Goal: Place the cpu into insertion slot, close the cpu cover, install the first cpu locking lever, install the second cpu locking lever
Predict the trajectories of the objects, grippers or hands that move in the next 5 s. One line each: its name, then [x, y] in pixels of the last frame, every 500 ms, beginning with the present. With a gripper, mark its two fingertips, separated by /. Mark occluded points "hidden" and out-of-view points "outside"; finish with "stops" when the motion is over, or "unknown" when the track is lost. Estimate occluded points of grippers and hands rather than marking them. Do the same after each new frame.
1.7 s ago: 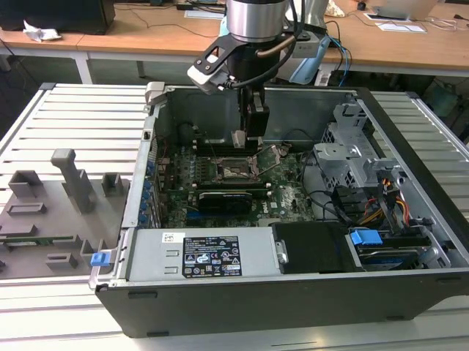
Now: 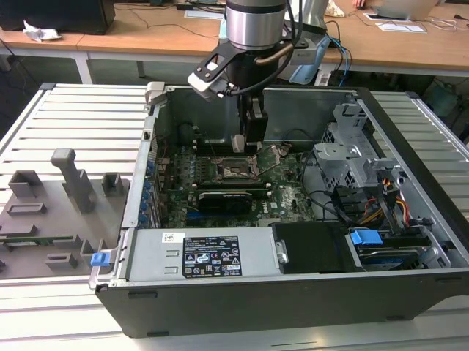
square silver CPU: [246, 143] [246, 146] [246, 148] [246, 151] [245, 153] [245, 154] stops
gripper: [250, 154]/[246, 138] [250, 156]/[246, 140] [250, 158]/[246, 142] [250, 161]/[246, 146] [249, 163]/[246, 148] stops

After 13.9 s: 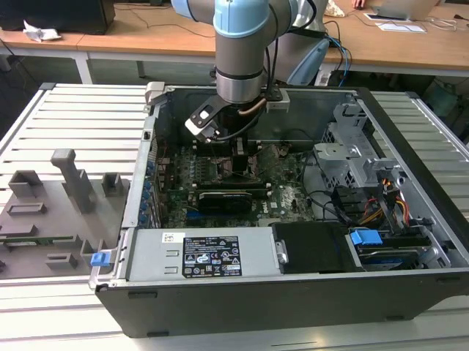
gripper: [238, 178]/[236, 163] [238, 179]/[236, 162] [238, 179]/[236, 162] [238, 178]/[236, 161] [238, 172]/[237, 164] [237, 167]/[237, 167] [237, 166]/[237, 166] stops

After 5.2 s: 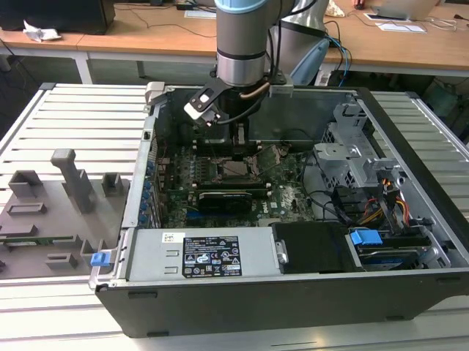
gripper: [238, 162]/[238, 162] [238, 159]/[238, 159] [238, 158]/[238, 158] [238, 160]/[238, 160] [239, 156]/[239, 155] [241, 150]/[241, 150] [249, 149]/[249, 149] [255, 148]/[255, 148] [261, 148]/[261, 148] [265, 149]/[265, 149] [271, 150]/[271, 149]

